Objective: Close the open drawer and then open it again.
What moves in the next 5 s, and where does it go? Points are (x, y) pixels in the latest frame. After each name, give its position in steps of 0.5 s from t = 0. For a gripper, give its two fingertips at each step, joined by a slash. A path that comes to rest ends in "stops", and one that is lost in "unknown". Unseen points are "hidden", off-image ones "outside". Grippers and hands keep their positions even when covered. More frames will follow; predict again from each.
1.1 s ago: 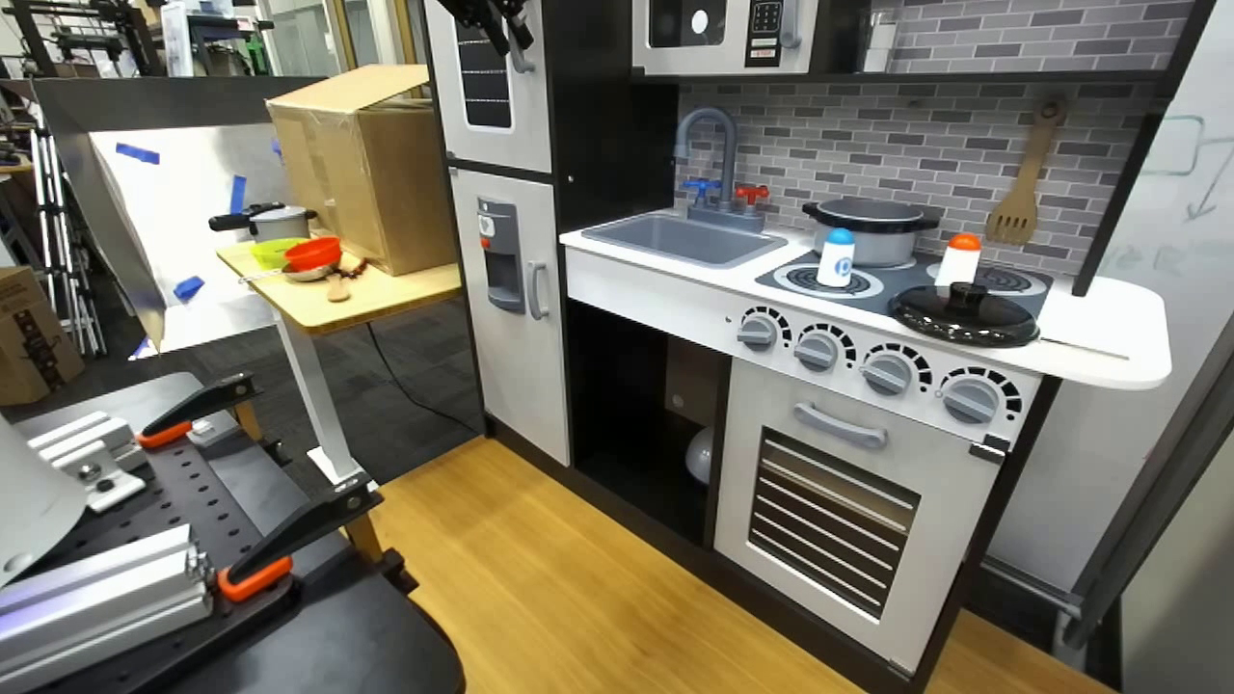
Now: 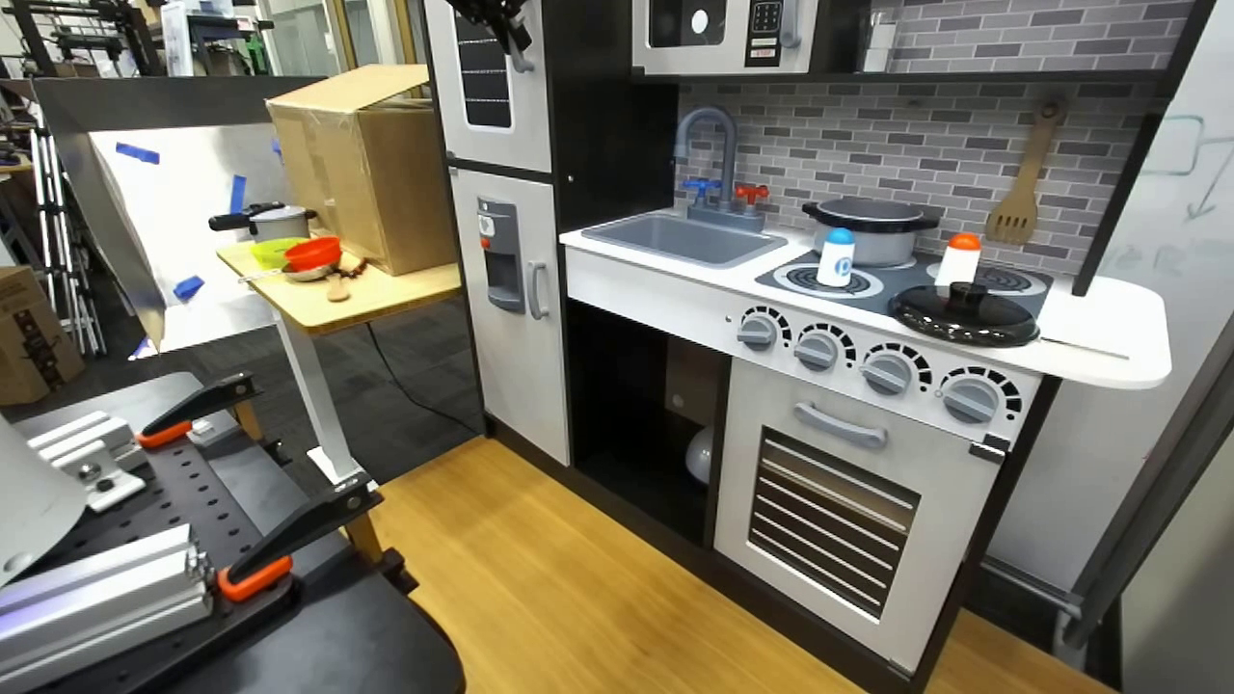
white toy freezer door with window: (492, 79) (481, 81) (465, 81) (443, 82) (420, 83) (397, 81) (369, 83) stops
black robot gripper: (509, 54)/(526, 46) (486, 52)/(501, 46) (451, 48)/(467, 42) (407, 45)/(422, 39) (363, 42)/(378, 35) (320, 13)/(334, 6) outside outside outside outside outside

